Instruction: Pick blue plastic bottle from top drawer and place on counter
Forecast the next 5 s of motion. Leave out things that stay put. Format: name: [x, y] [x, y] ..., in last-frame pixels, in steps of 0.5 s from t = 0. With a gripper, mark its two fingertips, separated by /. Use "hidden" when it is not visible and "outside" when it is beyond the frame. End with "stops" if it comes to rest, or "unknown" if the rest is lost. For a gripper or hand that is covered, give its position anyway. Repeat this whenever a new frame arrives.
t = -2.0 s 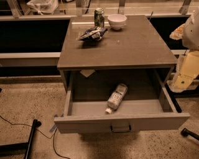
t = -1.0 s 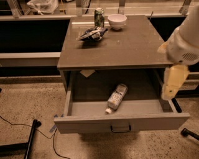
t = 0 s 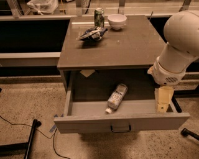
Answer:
robot gripper with yellow fingers: [148, 72]/[160, 113] [140, 79]/[161, 122] [136, 83]/[163, 125] [124, 83]/[154, 119] [112, 83]/[146, 114] [110, 84]/[145, 112] [108, 84]/[144, 111] [105, 84]/[143, 105] [102, 85]/[138, 101] [98, 88]/[131, 103] [101, 90]/[126, 101]

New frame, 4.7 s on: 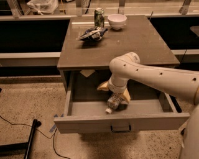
clear plastic bottle with white cap: [117, 98] [115, 98] [113, 98] [120, 94] [130, 92] [135, 82] [140, 71] [141, 59] [137, 44] [131, 44] [125, 44]
robot gripper with yellow fingers: [97, 89]/[128, 103] [102, 90]/[125, 100] [108, 91]/[121, 98] [114, 87]/[128, 96] [124, 85]/[137, 95] [128, 74]/[141, 86] [133, 62]/[145, 76] [135, 50]/[146, 65] [133, 36]/[143, 51] [127, 36]/[137, 51] [121, 36]/[131, 50]

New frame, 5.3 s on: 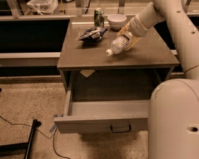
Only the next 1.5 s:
robot gripper with yellow fingers: [117, 35]/[127, 50] [113, 28]/[132, 55] [110, 25]/[134, 57] [115, 18]/[142, 51]

